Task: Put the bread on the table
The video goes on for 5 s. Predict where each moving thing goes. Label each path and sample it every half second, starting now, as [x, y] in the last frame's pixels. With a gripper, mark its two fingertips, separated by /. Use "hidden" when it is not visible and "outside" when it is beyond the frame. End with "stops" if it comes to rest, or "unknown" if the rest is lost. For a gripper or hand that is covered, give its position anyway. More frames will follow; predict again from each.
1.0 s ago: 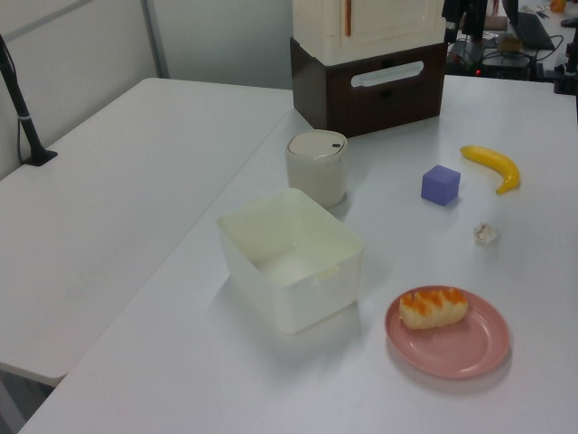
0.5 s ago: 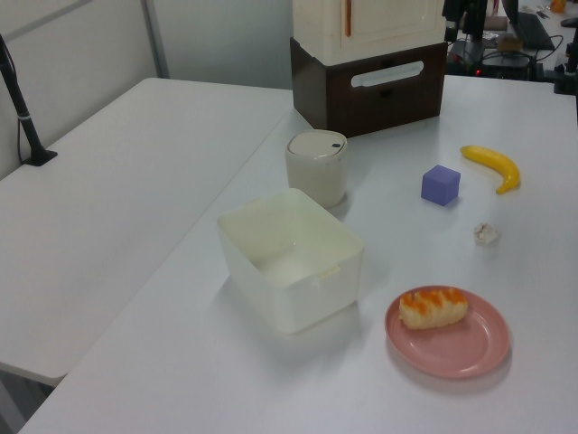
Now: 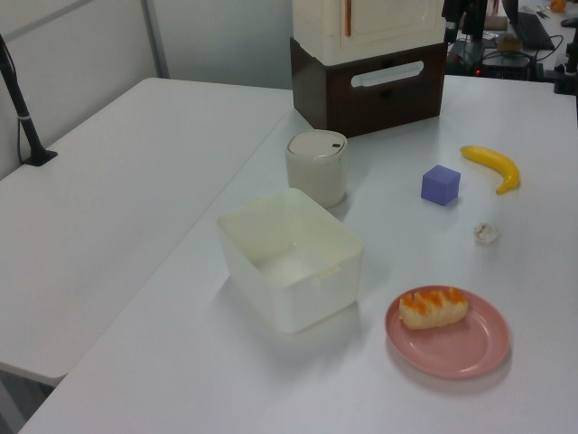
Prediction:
gripper: [469, 35]/[451, 43] [468, 36]/[451, 44] [468, 35]/[452, 44] [468, 35]/[454, 45] [465, 49]/[456, 66] [461, 89]/[458, 113] [456, 169]/[459, 204] [464, 206]/[475, 245] [471, 244]/[491, 286] [441, 264]/[464, 303] [433, 277]/[455, 314]

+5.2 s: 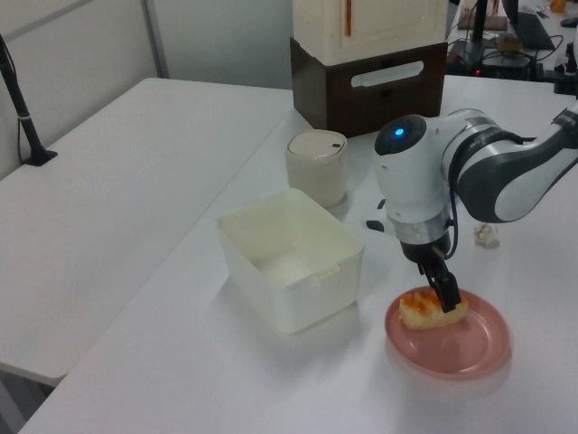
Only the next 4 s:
bread roll with orange topping: [433, 309] [431, 305] [432, 291] [426, 233] [422, 212] [432, 234] stops
gripper: [427, 274]/[449, 310] [434, 289]/[443, 303] [442, 287]/[443, 289] [431, 219]/[431, 221] [428, 204]/[428, 206] [422, 188]/[427, 213] [422, 126]/[417, 152] [475, 31]/[461, 40] [479, 29]/[465, 37]

